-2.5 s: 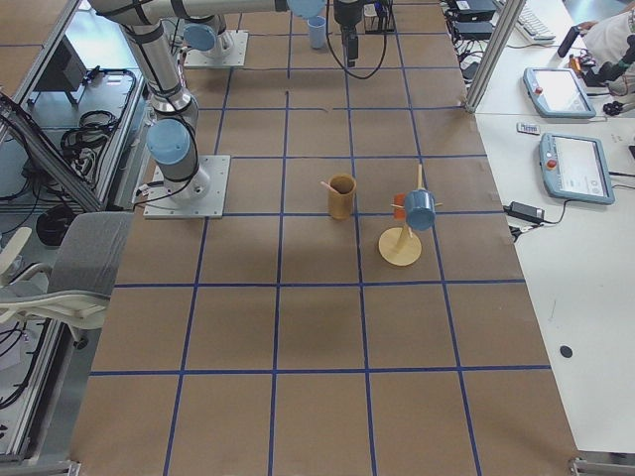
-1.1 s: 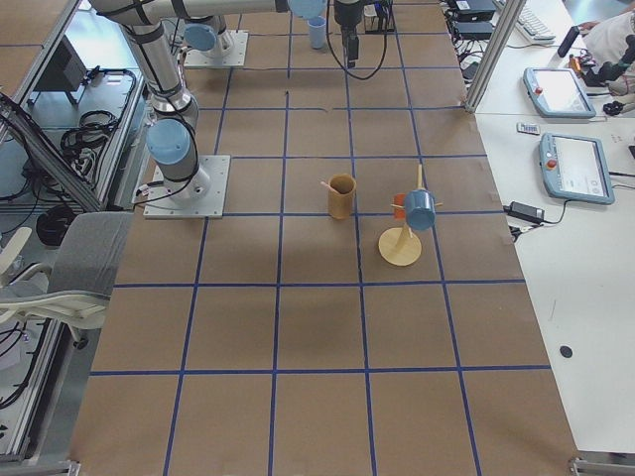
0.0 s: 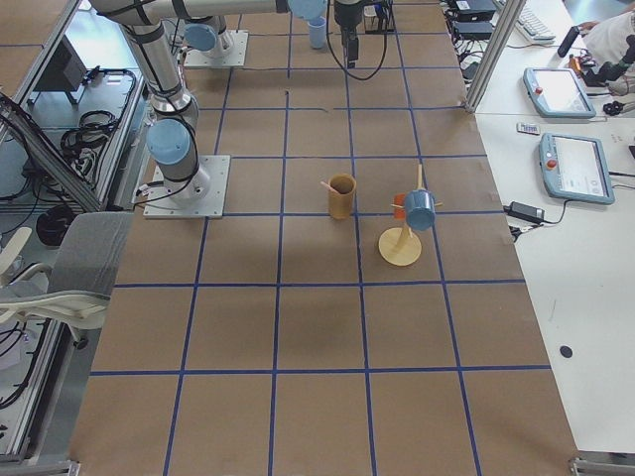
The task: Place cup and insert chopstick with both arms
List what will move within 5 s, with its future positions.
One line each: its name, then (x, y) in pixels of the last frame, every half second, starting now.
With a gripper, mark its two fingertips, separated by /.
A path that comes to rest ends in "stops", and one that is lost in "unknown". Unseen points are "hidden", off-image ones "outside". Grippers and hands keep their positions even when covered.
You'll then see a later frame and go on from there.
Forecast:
left gripper: outside outside outside (314, 38)/(317, 33) outside outside outside (309, 72)/(313, 69) (319, 84)/(322, 81) outside outside
right gripper: (351, 68)/(351, 62) (352, 69)/(352, 63) (352, 70)/(352, 64) (352, 70)/(352, 64) (352, 98)/(352, 91) (351, 130)/(351, 122) (348, 167)/(346, 159) (344, 194)/(340, 186) (337, 196)/(334, 188) (331, 194)/(328, 188) (326, 190)/(324, 186)

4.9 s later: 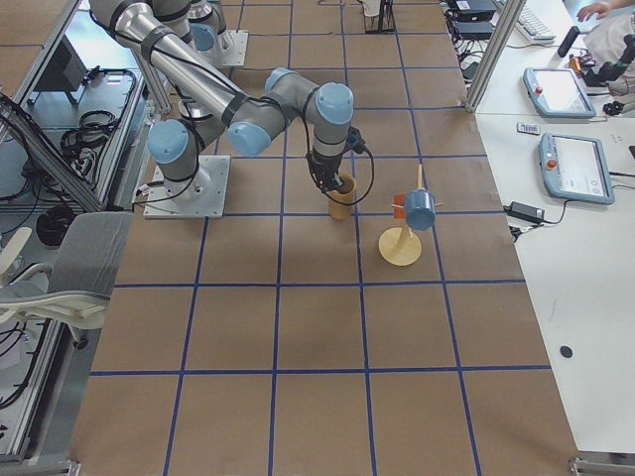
pink chopstick: (334, 191) (336, 181) (337, 171) (338, 160) (325, 125) (310, 86) (301, 65) (299, 67) (297, 70) (299, 75) (297, 78)
right gripper: (325, 192)/(324, 188) (326, 180)/(325, 176) (326, 167)/(325, 163) (326, 154)/(325, 151) (313, 112)/(312, 109) (298, 67)/(297, 64) (288, 43)/(288, 39) (287, 47)/(288, 44) (286, 52)/(287, 48) (290, 59)/(291, 53) (296, 61)/(297, 56)

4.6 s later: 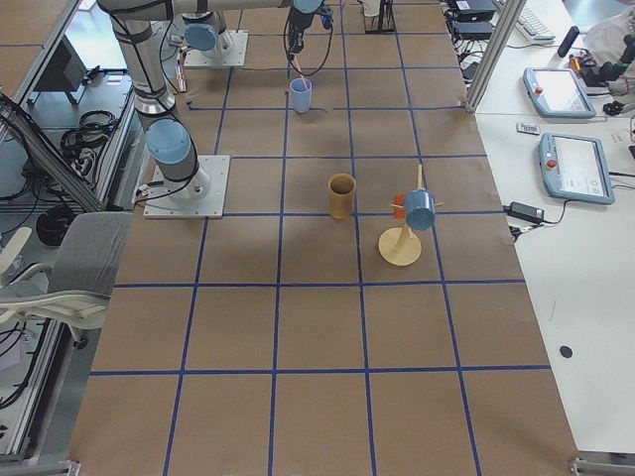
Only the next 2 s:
pink chopstick: (300, 76) (296, 78) (292, 80) stops
right gripper: (291, 60)/(292, 55) (298, 62)/(298, 56) (305, 63)/(305, 57) (312, 64)/(312, 58) (335, 55)/(335, 49)

